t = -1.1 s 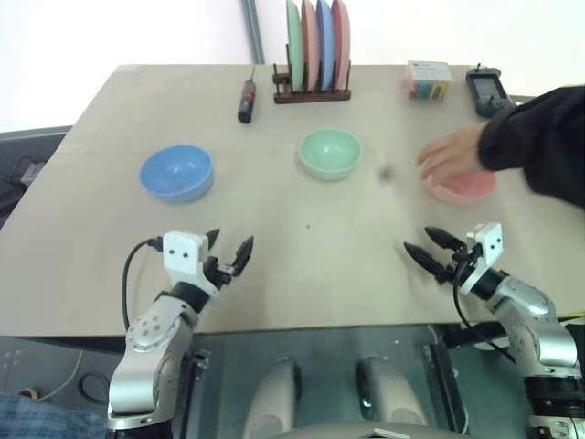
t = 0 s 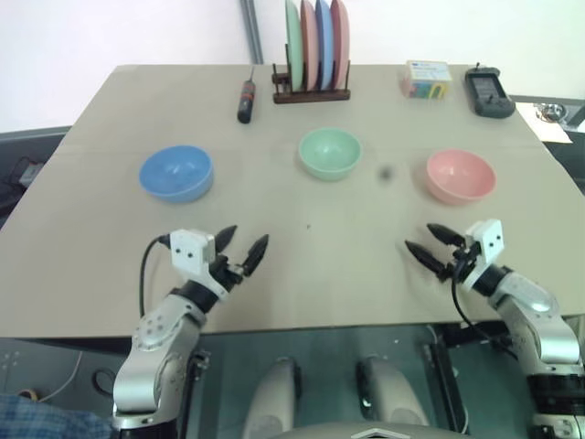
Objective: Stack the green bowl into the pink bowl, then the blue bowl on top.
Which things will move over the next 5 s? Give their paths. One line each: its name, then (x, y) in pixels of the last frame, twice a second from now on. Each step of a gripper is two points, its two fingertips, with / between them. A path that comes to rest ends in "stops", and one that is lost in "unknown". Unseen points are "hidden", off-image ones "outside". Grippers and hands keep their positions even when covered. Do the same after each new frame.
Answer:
pink bowl: (461, 177) (461, 177) (424, 185) (364, 200) (327, 221) (327, 222) (327, 224) (324, 228) stops
green bowl: (330, 154) (330, 154) (330, 154) (330, 154) (330, 154) (330, 154) (331, 154) (332, 155) (329, 183) (326, 211) (324, 225)
left gripper: (237, 225)/(268, 234) (267, 220)/(296, 235) (270, 220)/(299, 235) (268, 220)/(297, 236) (260, 219)/(290, 236) (232, 209)/(265, 220) (199, 205)/(237, 211) (195, 203)/(235, 211) (211, 193)/(247, 204) (227, 182)/(260, 197) (210, 174)/(242, 190)
right gripper: (427, 225)/(405, 241) (444, 182)/(422, 205) (418, 192)/(400, 212) (367, 220)/(352, 234) (329, 228)/(328, 272) (330, 130)/(319, 170) (313, 166)/(309, 184) (324, 166)/(320, 179) (328, 166)/(325, 193) (331, 166)/(330, 208) (365, 137)/(355, 181)

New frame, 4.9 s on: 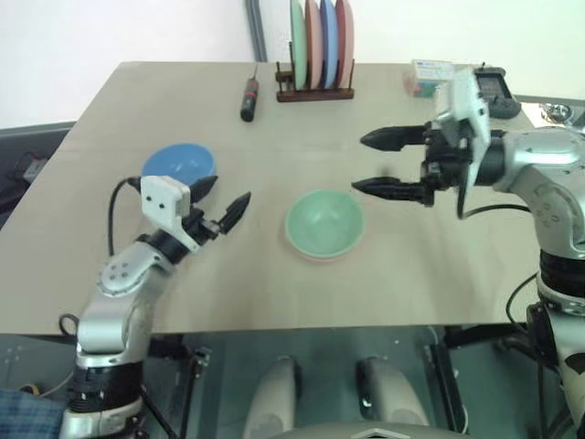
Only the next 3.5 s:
blue bowl: (176, 173) (176, 173) (175, 170) (238, 175) (324, 178) (331, 210) (324, 221) (324, 221)
left gripper: (218, 177)/(250, 192) (179, 166)/(210, 184) (199, 184)/(213, 194) (256, 198)/(263, 205) (326, 211)/(331, 222) (330, 196)/(333, 224) (264, 171)/(282, 208) (200, 202)/(226, 229)
right gripper: (360, 140)/(351, 185) (387, 124)/(372, 167) (387, 126)/(371, 168) (386, 126)/(371, 168) (384, 127)/(369, 169) (387, 133)/(372, 174) (422, 166)/(408, 201) (466, 207)/(453, 234)

